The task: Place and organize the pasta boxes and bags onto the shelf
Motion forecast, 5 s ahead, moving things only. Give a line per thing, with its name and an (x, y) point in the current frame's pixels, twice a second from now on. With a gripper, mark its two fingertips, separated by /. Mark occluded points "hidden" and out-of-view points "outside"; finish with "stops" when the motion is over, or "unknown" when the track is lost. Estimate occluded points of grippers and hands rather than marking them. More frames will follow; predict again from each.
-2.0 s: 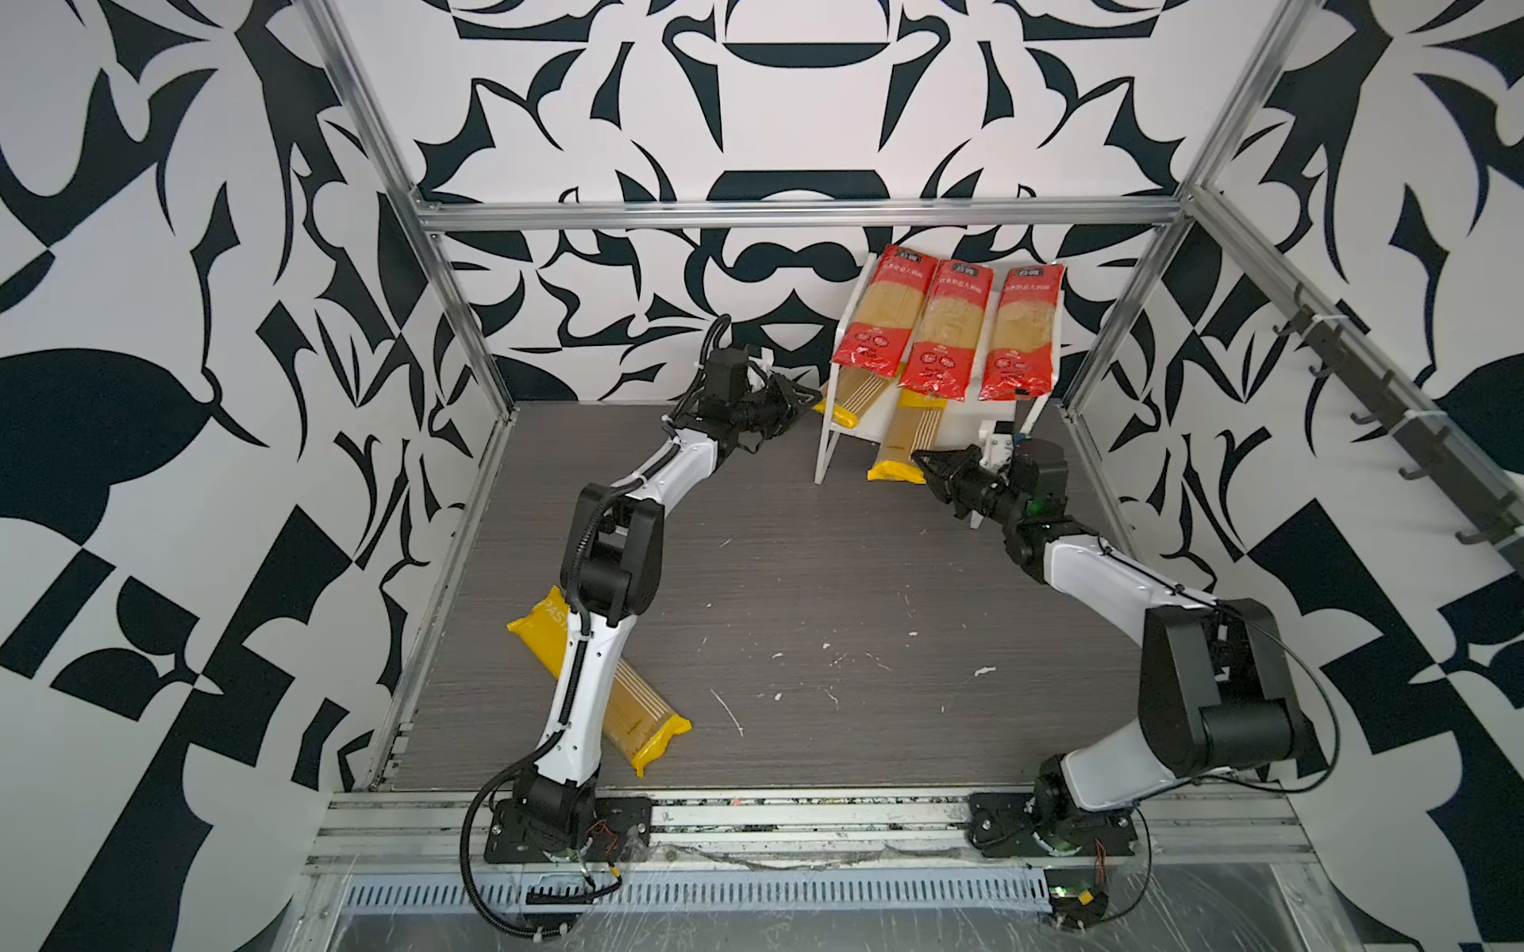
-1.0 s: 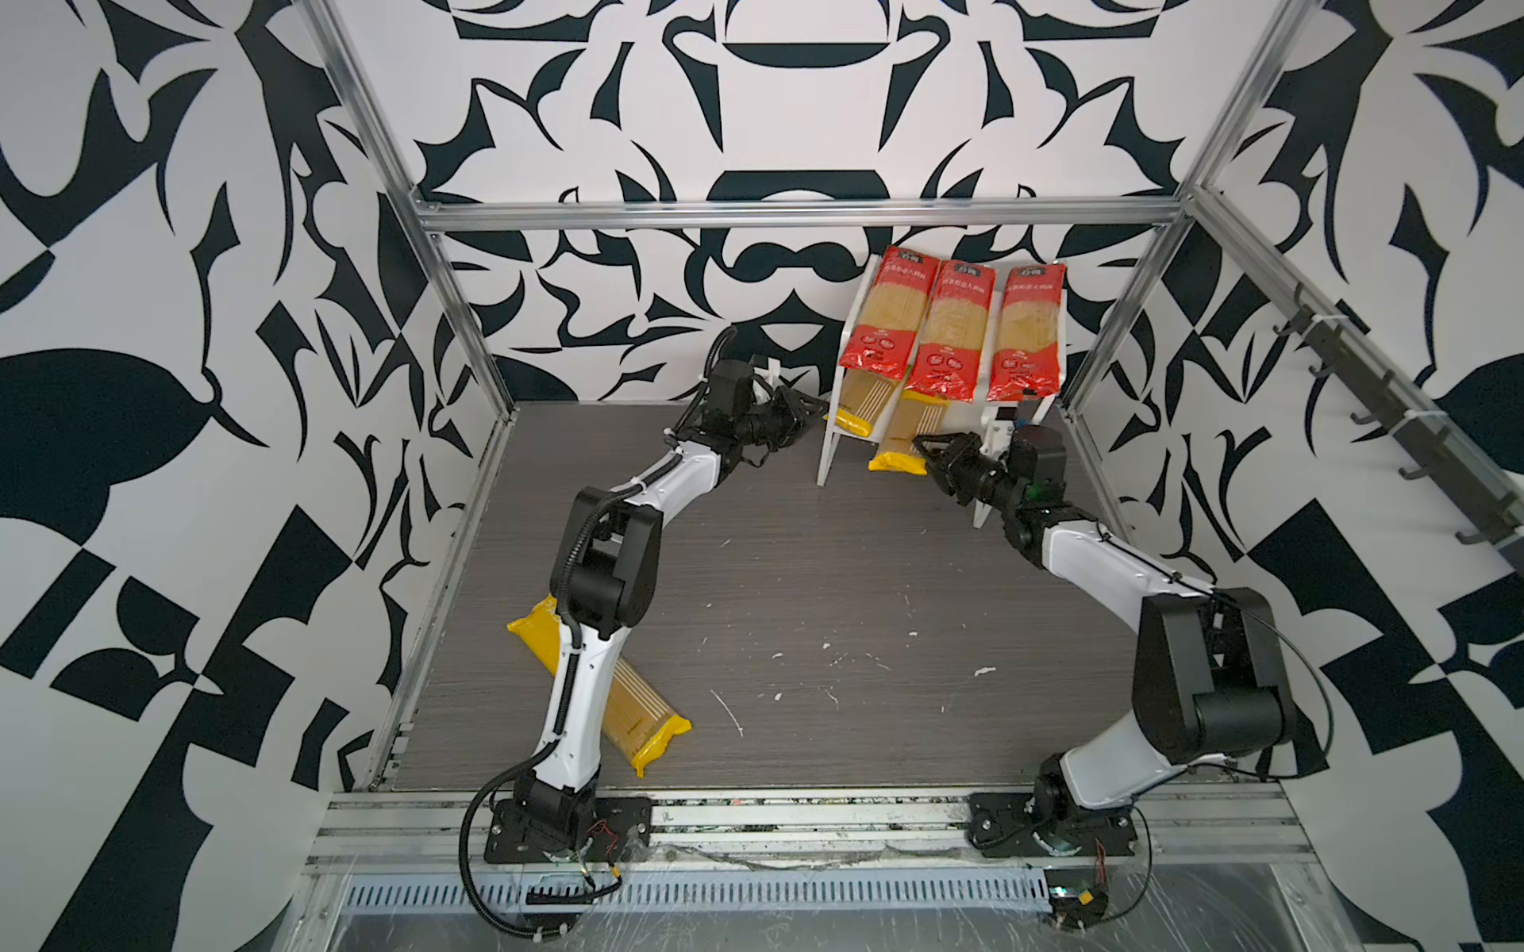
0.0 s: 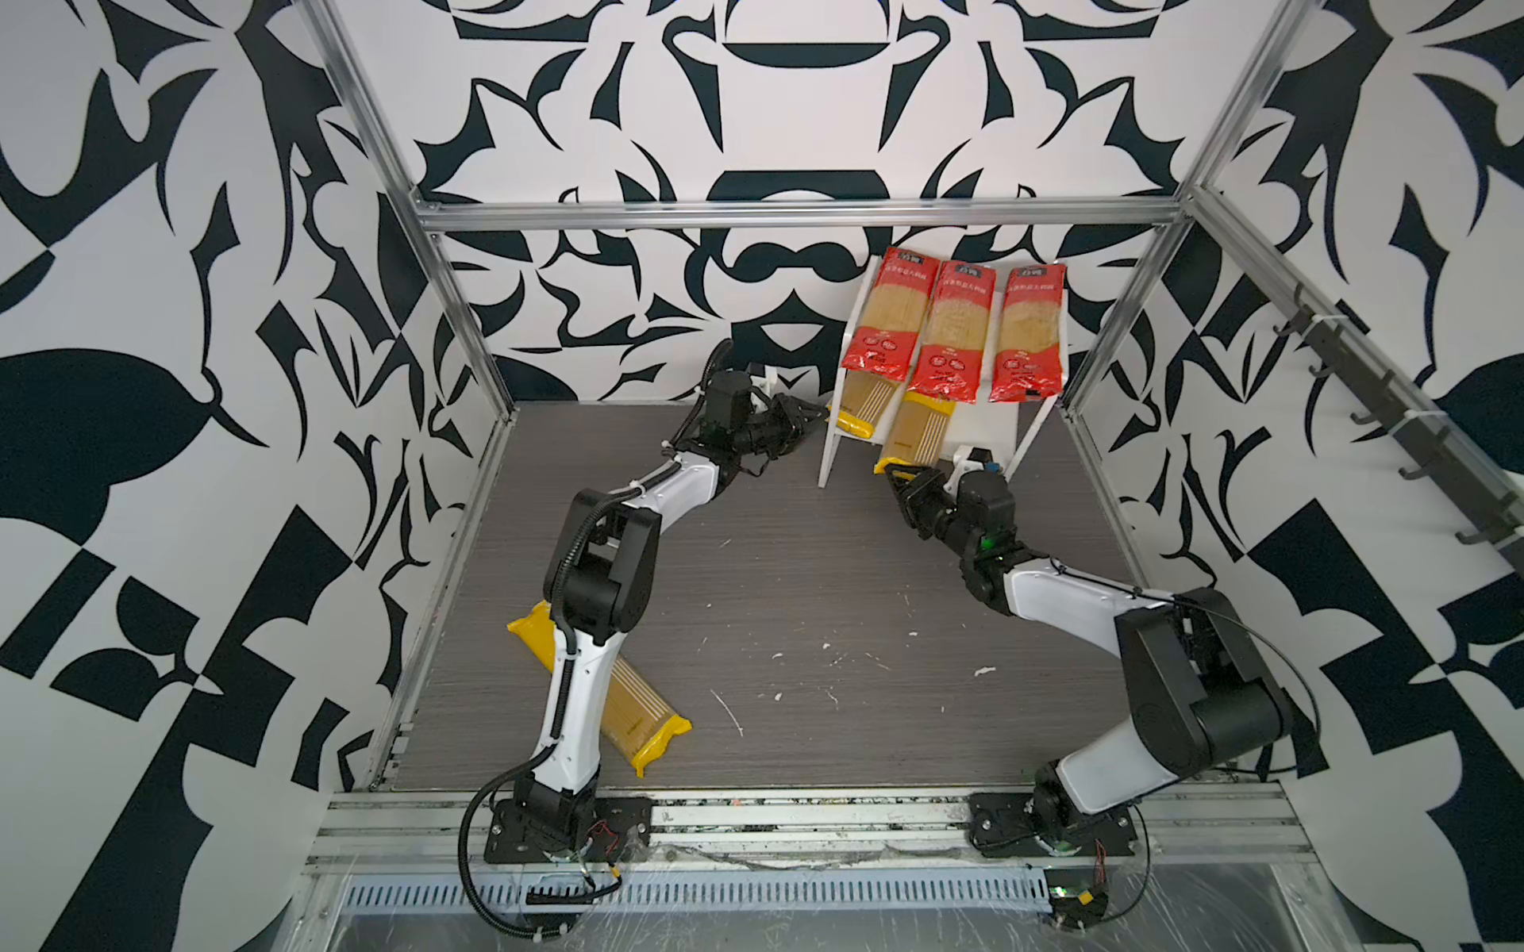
yellow spaghetti bag: (600, 681) (600, 681) (600, 681) (600, 681) (600, 681) (600, 681) (600, 681) (600, 681) (671, 654) (743, 627) (747, 624)
robot's left gripper: (827, 421)/(832, 413) (858, 440)/(865, 431) (799, 422)/(808, 408) (803, 408)/(813, 396) (831, 420)/(838, 414) (787, 447)/(800, 438) (626, 536)/(647, 519) (593, 556)/(617, 537) (599, 551)/(621, 531) (630, 583)/(652, 564) (661, 601)/(683, 583)
robot's right gripper: (889, 468)/(894, 480) (920, 456)/(920, 456) (910, 457)/(910, 458) (901, 463)/(905, 477) (898, 508)/(903, 522) (826, 545)/(837, 553) (677, 659)/(694, 655) (636, 706)/(653, 698) (696, 673)/(698, 673) (766, 663)/(777, 666) (762, 620)/(784, 630)

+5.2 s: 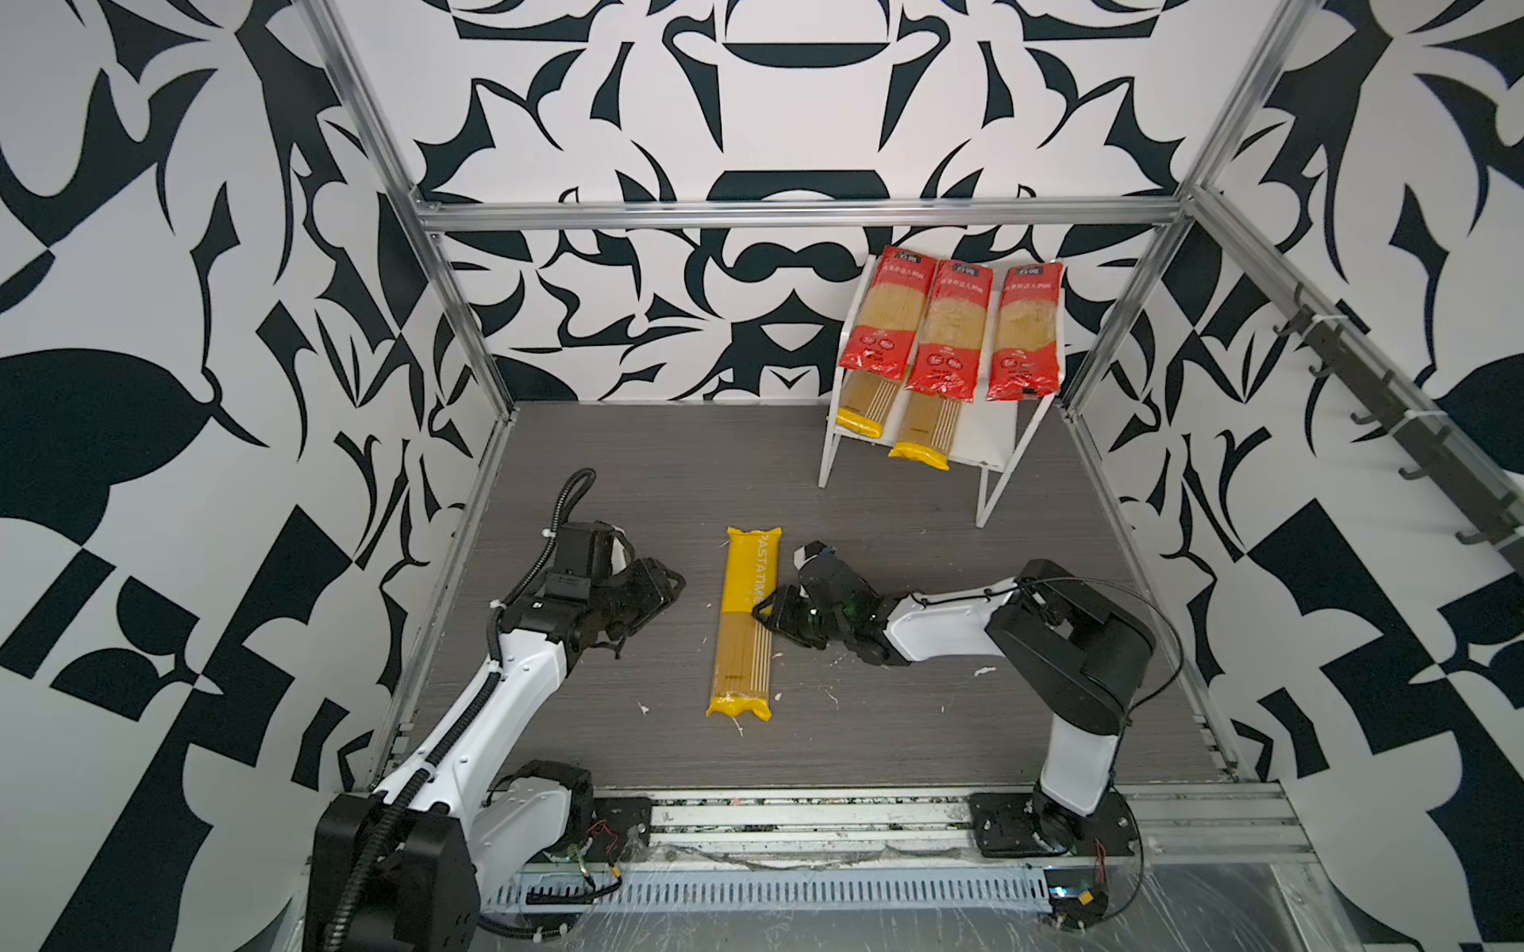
yellow spaghetti bag: (745, 624) (754, 618) (784, 605) (799, 579) (814, 558) (832, 551) (851, 539) (867, 526) (881, 515) (891, 490) (918, 446)
robot's left gripper: (661, 600)/(683, 581) (673, 610)/(697, 582) (731, 592)/(753, 566) (795, 541)/(804, 526) (808, 521)/(813, 512) (831, 507)/(836, 499) (844, 493)/(849, 485) (868, 484)/(873, 474) (881, 474)/(892, 455) stops
robot's right gripper: (754, 613)/(770, 621) (758, 615)/(758, 615) (795, 577)/(796, 578) (807, 569)/(808, 570) (841, 570)/(848, 580) (853, 602)/(871, 610) (867, 610)/(885, 621) (877, 593)/(882, 598) (890, 586)/(893, 588) (892, 554)/(895, 557) (906, 507)/(908, 511)

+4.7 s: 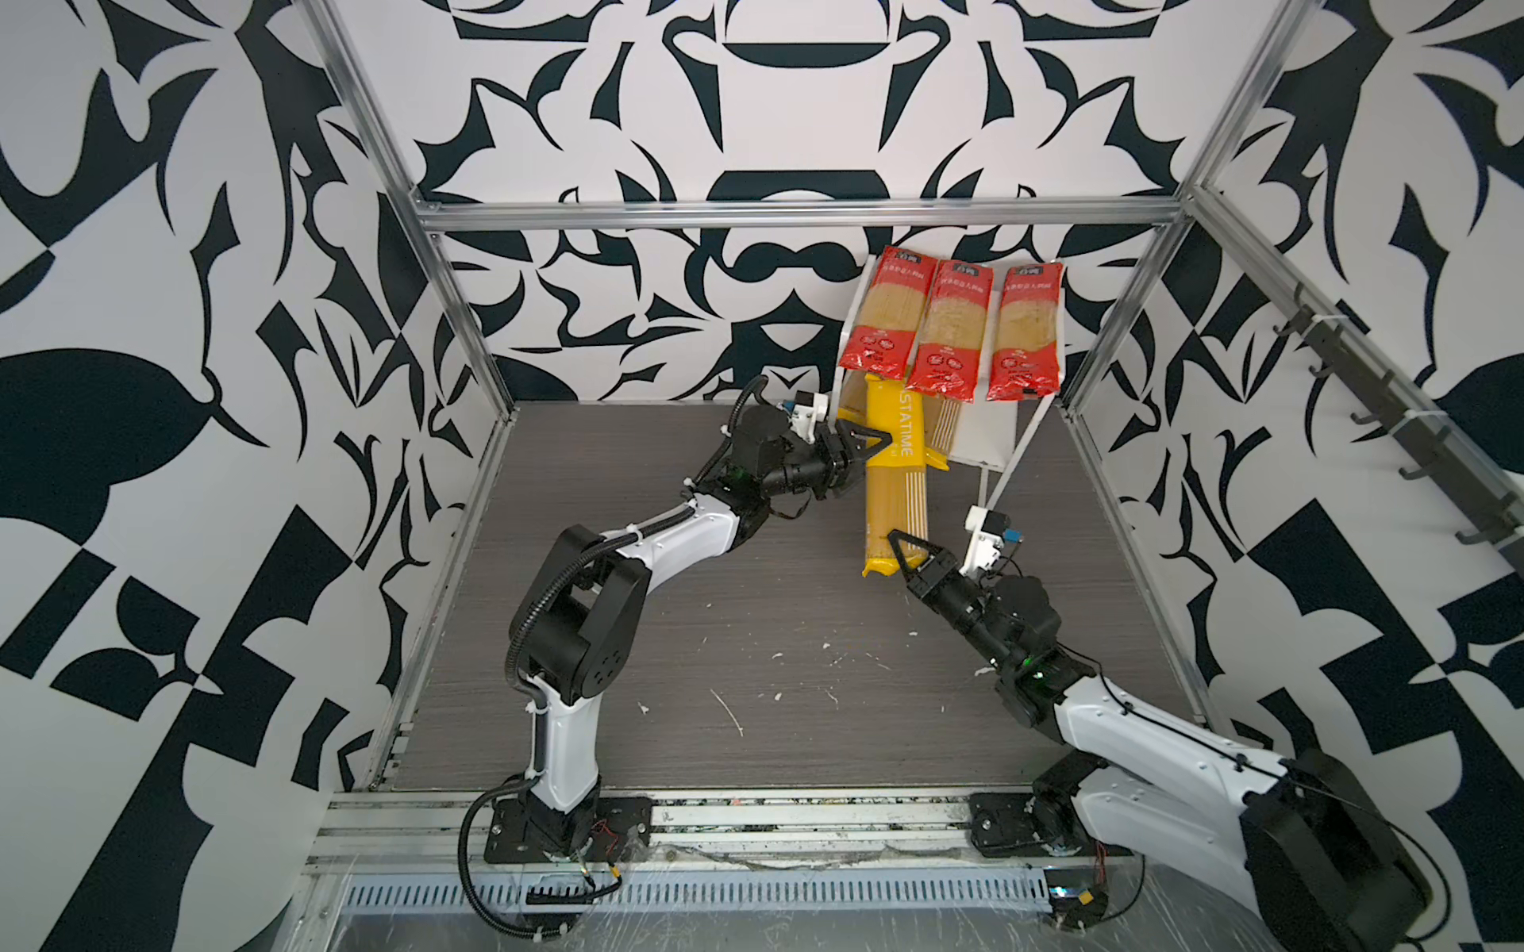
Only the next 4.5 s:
yellow spaghetti bag: (895, 471) (938, 424) (980, 409) stops
robot's left gripper: (880, 463)/(893, 440) (865, 476)/(878, 451) (847, 499)/(860, 474) (842, 501)/(855, 477) (839, 507)/(852, 483) (837, 508)/(850, 484) (811, 515)/(824, 491) (690, 519)/(733, 513) (526, 574)/(586, 555) (530, 555)/(588, 536)
robot's right gripper: (893, 534)/(896, 537) (929, 483)/(931, 487) (972, 461)/(974, 467) (973, 468)/(974, 475) (975, 467)/(981, 488) (971, 483)/(972, 486) (962, 463)/(977, 497) (981, 538)/(1021, 560) (1001, 564)/(1049, 580) (986, 567)/(1036, 577)

